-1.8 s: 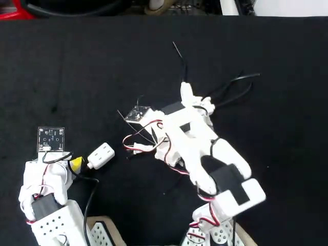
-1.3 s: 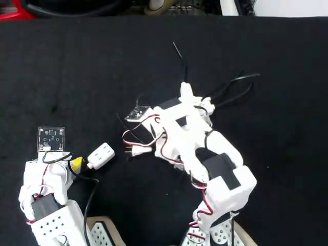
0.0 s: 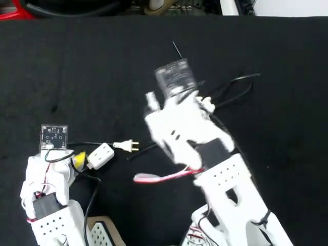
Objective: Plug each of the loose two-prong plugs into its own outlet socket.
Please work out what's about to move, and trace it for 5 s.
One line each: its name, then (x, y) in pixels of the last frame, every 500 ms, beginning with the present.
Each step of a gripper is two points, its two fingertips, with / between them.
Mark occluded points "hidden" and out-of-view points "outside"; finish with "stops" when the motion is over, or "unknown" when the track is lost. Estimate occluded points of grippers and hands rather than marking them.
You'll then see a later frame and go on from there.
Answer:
white two-prong plug with black cord: (153, 104) hidden hidden hidden (103, 150) (106, 142) (106, 141) (107, 143) hidden hidden hidden
white outlet socket with black cord: (101, 156) (101, 156) (101, 156) (101, 156) (101, 156) (100, 156) (100, 156) (101, 157) (103, 171) (104, 177) (104, 178)
left gripper: (85, 152)/(72, 153) (118, 123)/(80, 116) (115, 123)/(70, 113) (96, 136)/(66, 131) (79, 148)/(65, 150) (80, 151)/(67, 151) stops
right gripper: (149, 111)/(158, 106) (125, 151)/(134, 145) (127, 164)/(135, 158) (114, 160)/(123, 154) (100, 155)/(109, 148) (101, 146)/(111, 140) (102, 145)/(111, 139) (103, 147)/(112, 141) (103, 163)/(112, 156) (104, 170)/(112, 163) (104, 171)/(114, 162)

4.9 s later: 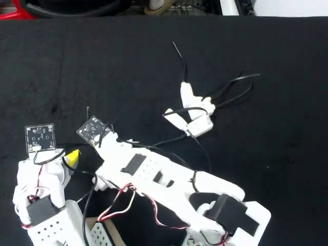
white two-prong plug with black cord: hidden (109, 167) (109, 167) hidden hidden hidden hidden (107, 96) stops
white outlet socket with black cord: (105, 178) (104, 177) (105, 177) hidden hidden hidden hidden (102, 107) stops
left gripper: (78, 150)/(65, 150) (82, 166)/(72, 163) (94, 189)/(87, 177) (101, 194)/(95, 179) (107, 186)/(97, 173) (112, 172)/(99, 163) (118, 141)/(97, 132) (125, 109)/(94, 101) (138, 100)/(109, 93) (156, 106)/(134, 98) (173, 115)/(156, 108)
right gripper: (104, 171)/(113, 163) (106, 169)/(117, 157) (168, 138)/(188, 131) (198, 126)/(220, 121) (206, 127)/(227, 123) (213, 128)/(233, 125) (213, 128)/(233, 125) (213, 128)/(233, 125) (227, 133)/(247, 130) (251, 140)/(270, 140) (258, 147)/(277, 147)

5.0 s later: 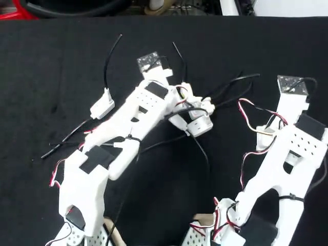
white outlet socket with black cord: (176, 120) (169, 135) (165, 142) (164, 144) (164, 144) (163, 144) (163, 144) hidden hidden (109, 186) (109, 187)
left gripper: (173, 115)/(156, 108) (171, 122)/(157, 117) (165, 128)/(153, 122) (156, 133)/(145, 126) (180, 145)/(154, 137) (178, 146)/(157, 139) (167, 154)/(149, 146) (140, 175)/(127, 163) (113, 196)/(104, 180) (111, 195)/(103, 179) (92, 186)/(84, 176)
right gripper: (258, 147)/(277, 147) (258, 147)/(277, 147) (258, 147)/(277, 147) (258, 147)/(277, 147) (256, 149)/(275, 149) (256, 149)/(275, 149) (255, 148)/(274, 148) (251, 147)/(270, 146) (247, 146)/(266, 145) (208, 138)/(223, 128) (138, 155)/(147, 139)

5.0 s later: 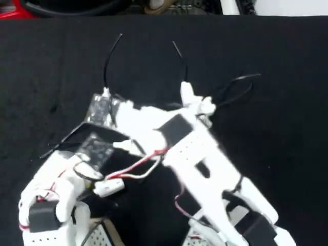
white two-prong plug with black cord: (126, 146) (126, 146) (126, 146) (126, 147) (125, 150) hidden (145, 148) (145, 147) (145, 146) (144, 147) (144, 150)
left gripper: (92, 186)/(84, 176) (65, 161)/(54, 159) (63, 162)/(54, 160) (63, 162)/(53, 160) (63, 162)/(53, 160) (64, 161)/(55, 160) (65, 161)/(56, 159) stops
right gripper: (138, 155)/(147, 139) (126, 156)/(133, 139) (120, 151)/(128, 138) (119, 151)/(126, 140) (120, 154)/(125, 144) (128, 150)/(133, 141) (137, 150)/(143, 141) (141, 151)/(147, 142) stops

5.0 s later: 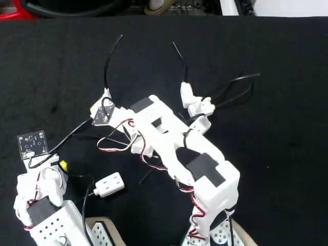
white two-prong plug with black cord: (144, 150) (145, 149) (144, 156) (144, 162) (145, 163) (144, 165) (145, 164) (149, 157) (154, 149) (153, 145) (150, 141)
right gripper: (140, 153)/(147, 143) (142, 147)/(152, 137) (140, 151)/(150, 142) (135, 157)/(145, 149) (134, 158)/(144, 151) (134, 161)/(144, 154) (135, 162)/(145, 154) (140, 156)/(149, 147) (145, 149)/(153, 140) (146, 146)/(153, 137) (144, 145)/(151, 135)

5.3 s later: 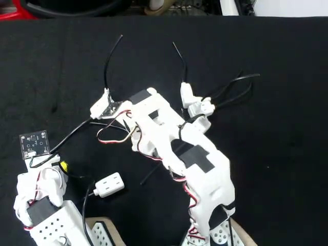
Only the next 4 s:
left gripper: (68, 163)/(58, 161) (68, 163)/(58, 161) (65, 159)/(55, 158) (91, 112)/(62, 120) (98, 134)/(74, 137) (104, 156)/(86, 153) (111, 178)/(98, 170) (114, 186)/(102, 174) (116, 192)/(106, 177)
right gripper: (143, 144)/(150, 135) (141, 147)/(148, 137) (141, 142)/(149, 134) (126, 155)/(134, 148) (144, 147)/(152, 141) (162, 139)/(171, 134) (180, 130)/(190, 127) stops

